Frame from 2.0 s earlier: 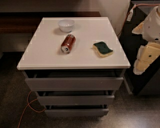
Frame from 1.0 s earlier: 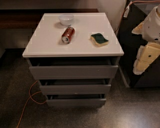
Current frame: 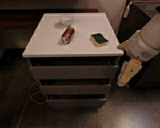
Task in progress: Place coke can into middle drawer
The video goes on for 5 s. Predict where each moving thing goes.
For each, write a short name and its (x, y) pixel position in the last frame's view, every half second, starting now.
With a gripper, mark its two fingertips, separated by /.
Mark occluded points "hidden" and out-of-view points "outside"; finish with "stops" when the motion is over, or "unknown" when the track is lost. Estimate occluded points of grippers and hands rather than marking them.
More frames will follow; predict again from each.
robot gripper: (117, 48)/(120, 85) (110, 56)/(112, 94) (105, 61)/(106, 99) (100, 65)/(101, 103) (97, 68)/(98, 106) (96, 71)/(97, 107) (93, 74)/(94, 109) (90, 78)/(91, 111) (88, 80)/(89, 111) (86, 81)/(88, 112) (84, 83)/(87, 113)

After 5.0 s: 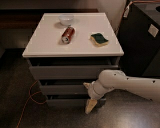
robot gripper: (84, 83)/(87, 113) (83, 84)/(86, 113) (82, 86)/(85, 112) (81, 85)/(83, 111) (80, 84)/(82, 109) (80, 83)/(81, 107) (80, 82)/(82, 105) (81, 81)/(82, 104) (80, 81)/(82, 103) (80, 84)/(80, 97) (80, 85)/(79, 95)

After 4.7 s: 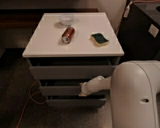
grey drawer: (75, 87) (75, 88) (75, 89) (75, 90) (75, 91) (75, 91) (75, 92) (75, 93) (75, 93) stops
robot gripper: (80, 84)/(79, 95) (79, 86)/(79, 95) (79, 88)/(79, 95) (79, 89)/(79, 96) (78, 90)/(78, 97) (77, 91)/(77, 98) (77, 93)/(76, 100) (76, 95)/(76, 101) (76, 95)/(75, 102) (75, 97)/(75, 103) (74, 98)/(74, 105)

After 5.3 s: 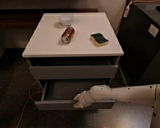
robot gripper: (74, 99)/(73, 106) (77, 89)/(75, 112) (78, 89)/(76, 107) (78, 91)/(77, 99) (79, 94)/(79, 95) (78, 94)/(78, 95) (76, 96)/(76, 97) (75, 98)/(75, 99) (73, 100)/(73, 101) (72, 100)/(73, 102) (72, 102)/(72, 103)

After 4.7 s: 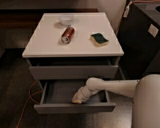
grey drawer: (75, 97) (75, 98) (75, 99) (75, 101) (75, 103) stops
robot gripper: (72, 101)/(72, 102) (71, 102)/(72, 104) (71, 106)/(71, 107) (70, 109)/(70, 110) (70, 113)/(70, 114) (69, 114)/(69, 115) (69, 114)/(69, 115) (68, 112)/(69, 113) (67, 109)/(68, 110) (66, 105)/(68, 107) (67, 103)/(68, 104)

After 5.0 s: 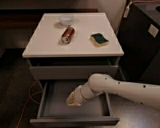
grey drawer: (75, 104) (75, 104) (75, 104) (75, 104) (75, 104) (75, 104) (75, 104) (75, 105) (75, 107) (75, 109) (76, 113)
robot gripper: (67, 103)/(68, 104) (67, 87)/(71, 114) (67, 81)/(71, 116) (68, 79)/(71, 114) (70, 72)/(72, 108) (69, 66)/(71, 102) (68, 58)/(71, 94) (67, 52)/(73, 87) (66, 47)/(76, 82) (64, 42)/(79, 77) (64, 41)/(81, 75)

